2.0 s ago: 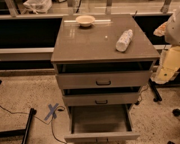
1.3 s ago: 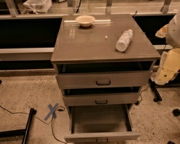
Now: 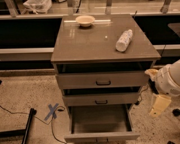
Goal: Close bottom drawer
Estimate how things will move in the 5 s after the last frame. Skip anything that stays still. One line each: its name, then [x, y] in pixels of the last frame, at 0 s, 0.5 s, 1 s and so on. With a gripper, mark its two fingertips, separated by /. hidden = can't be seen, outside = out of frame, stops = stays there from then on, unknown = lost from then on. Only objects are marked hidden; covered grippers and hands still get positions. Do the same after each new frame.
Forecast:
robot gripper with yellow fingers: [145, 72]/[152, 116] [140, 83]/[148, 124] [137, 90]/[145, 130] [135, 92]/[144, 131] [127, 99]/[136, 136] [121, 105]/[131, 140] [119, 105]/[129, 140] [118, 109]/[126, 142] [115, 115]/[123, 143] [115, 117]/[123, 143] [117, 118]/[125, 143]

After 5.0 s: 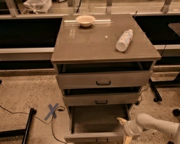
gray drawer with black handle: [101, 123] [101, 123] [101, 123] [101, 123] [101, 121] [101, 120] [100, 118] stops
robot gripper with yellow fingers: [117, 118]/[125, 143] [117, 120]/[124, 143] [115, 121]/[120, 143] [114, 122]/[118, 139] [114, 122]/[117, 137] [114, 118]/[117, 135] [113, 106]/[115, 129] [113, 107]/[116, 131] [115, 113]/[118, 138] [117, 124]/[120, 142] [119, 133]/[120, 138]

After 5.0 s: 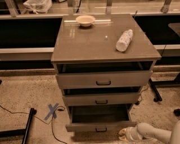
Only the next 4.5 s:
gray drawer with black handle: [100, 116] [100, 116] [100, 116] [100, 116] [100, 114] [100, 112] [99, 109] stops
robot gripper with yellow fingers: [119, 133]/[120, 138] [119, 135]/[119, 137] [115, 136]/[115, 137] [111, 134]/[111, 135] [110, 129]/[110, 130] [109, 123]/[109, 125] [107, 118]/[107, 119] [106, 117]/[106, 119] [108, 120]/[108, 121] [109, 122]/[109, 123]

